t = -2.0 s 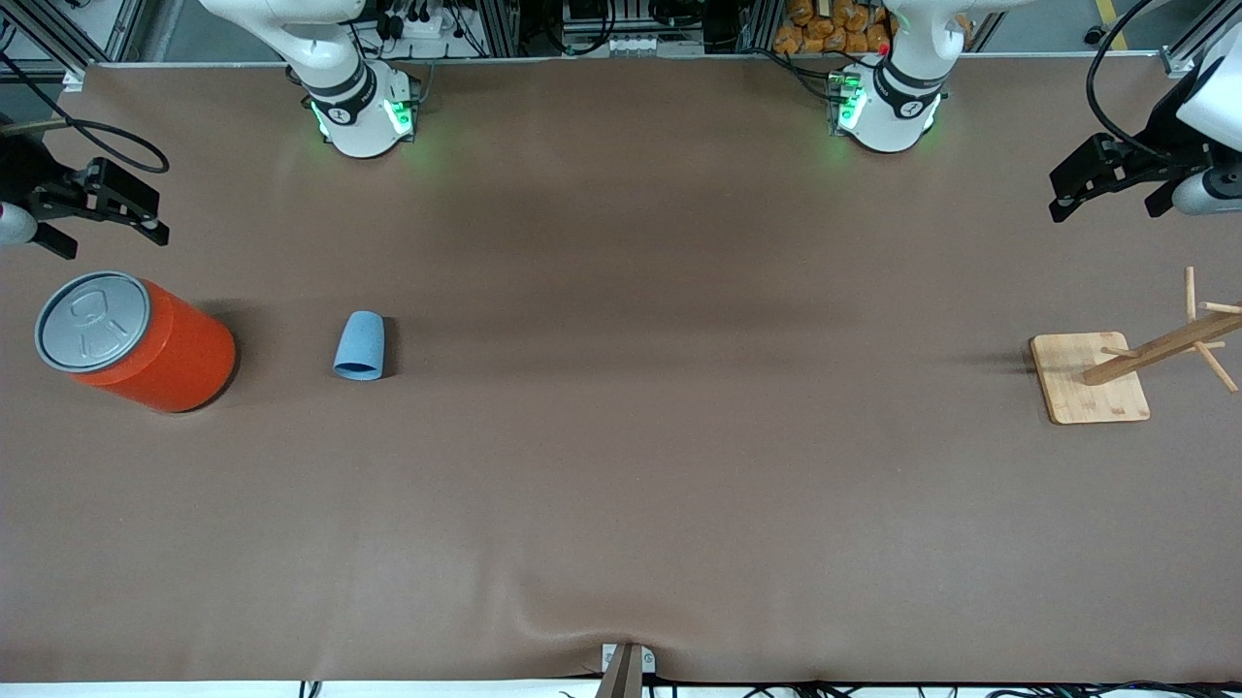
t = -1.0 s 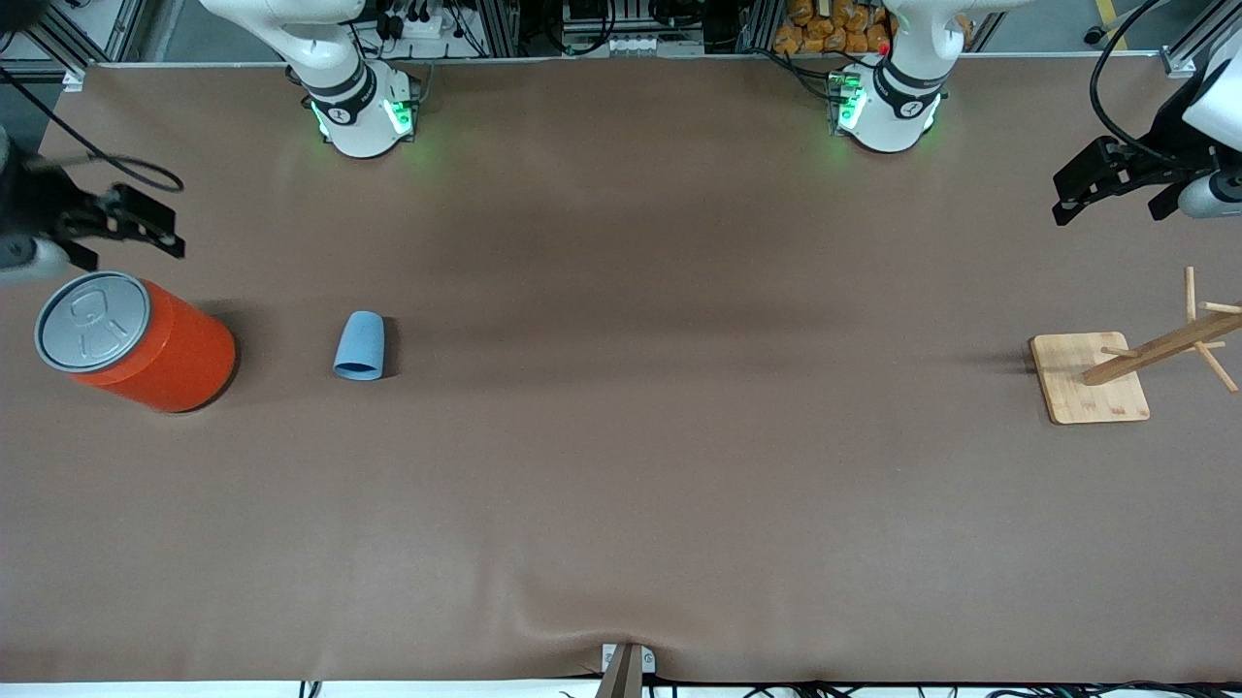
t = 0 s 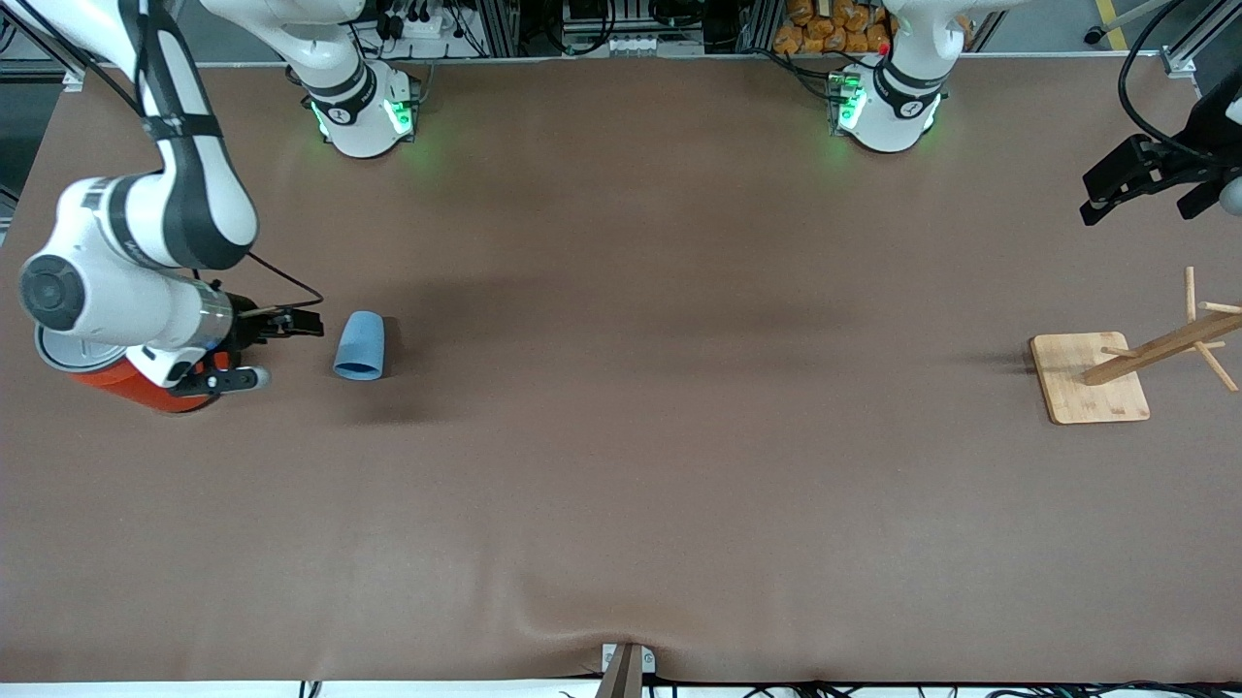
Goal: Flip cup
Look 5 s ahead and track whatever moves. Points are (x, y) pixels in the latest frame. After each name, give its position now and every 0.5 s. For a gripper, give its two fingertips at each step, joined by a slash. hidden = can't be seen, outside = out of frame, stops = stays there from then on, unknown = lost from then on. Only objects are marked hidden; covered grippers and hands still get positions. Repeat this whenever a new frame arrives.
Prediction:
blue cup: (361, 345) (361, 345) (361, 345) (368, 348) (382, 353) (499, 352) (590, 339) (635, 324) (648, 317) stops
robot's left gripper: (1088, 219)/(1176, 213) (1034, 241)/(1120, 241) (1017, 245)/(1101, 249) (1024, 245)/(1109, 254) (1051, 245)/(1138, 258) (1050, 244)/(1136, 257) (998, 273)/(1070, 288) (950, 308)/(999, 316) (894, 304)/(929, 311) (834, 316)/(858, 326) (798, 303)/(816, 315)
robot's right gripper: (264, 337)/(317, 329) (313, 346)/(363, 338) (328, 348)/(375, 341) (339, 351)/(378, 346) (358, 358)/(400, 346) (488, 356)/(527, 326) (591, 363)/(608, 324) (635, 343)/(641, 306) (647, 336)/(652, 301) stops

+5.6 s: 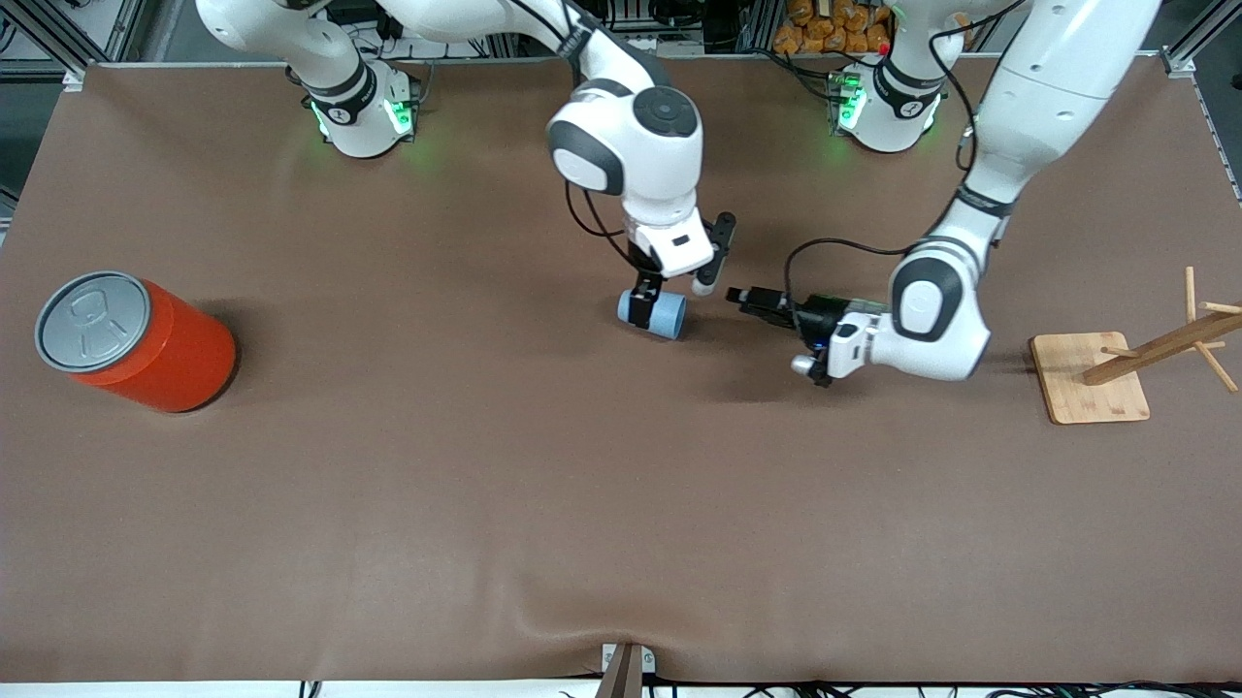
blue cup: (652, 312) (654, 304) (654, 301) (654, 317) (654, 333) (731, 358) (823, 385) (885, 403) (901, 408) stops
robot's left gripper: (730, 294)/(742, 305) (689, 293)/(703, 302) (663, 290)/(673, 298) (656, 302)/(657, 303) (650, 331)/(652, 331) (698, 357)/(700, 357) (824, 399)/(827, 399) (883, 407)/(886, 406) (891, 408)/(904, 406) (891, 401)/(945, 393) (939, 362)/(1013, 354)
robot's right gripper: (644, 325)/(660, 281) (519, 372)/(560, 325) (353, 416)/(417, 375) (218, 385)/(296, 353) (166, 304)/(245, 307) (140, 266)/(215, 278) (122, 256)/(200, 264) (108, 246)/(189, 251) (104, 249)/(185, 249) stops

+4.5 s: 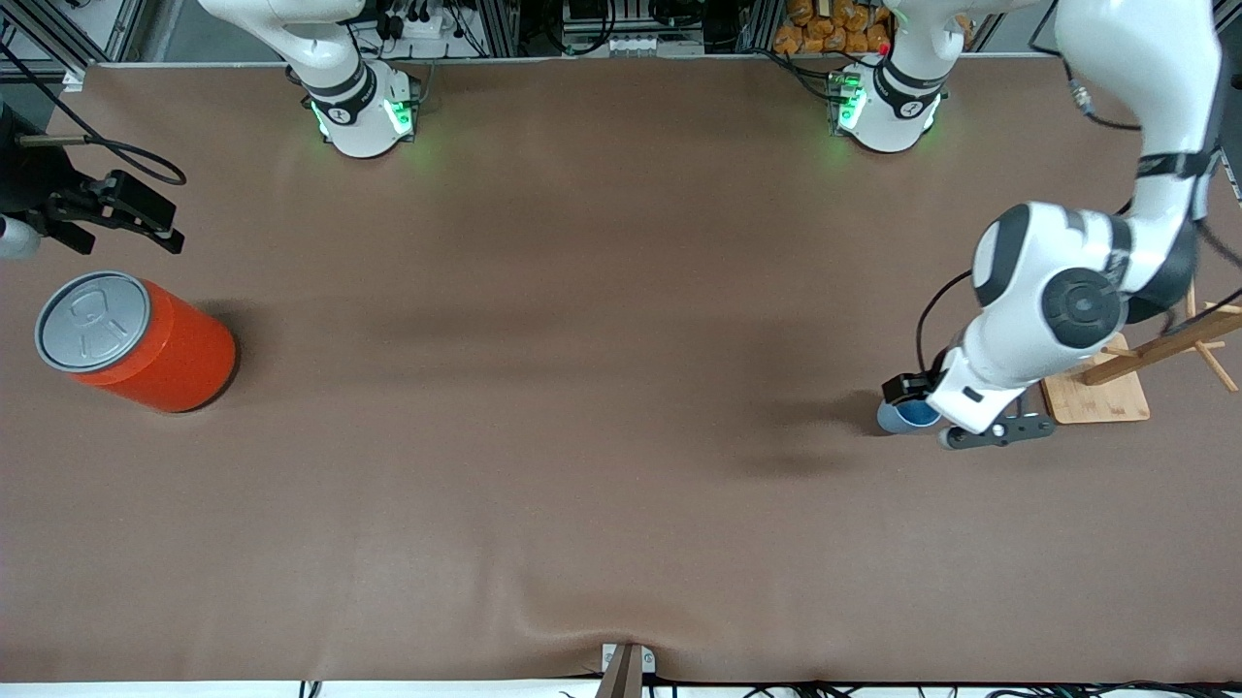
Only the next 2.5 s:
robot's left gripper: (893, 400)/(950, 392) (942, 356)/(1017, 348) (1025, 258)/(1112, 255) (1057, 247)/(1143, 245) (1065, 211)/(1153, 209) (1063, 195)/(1148, 192)

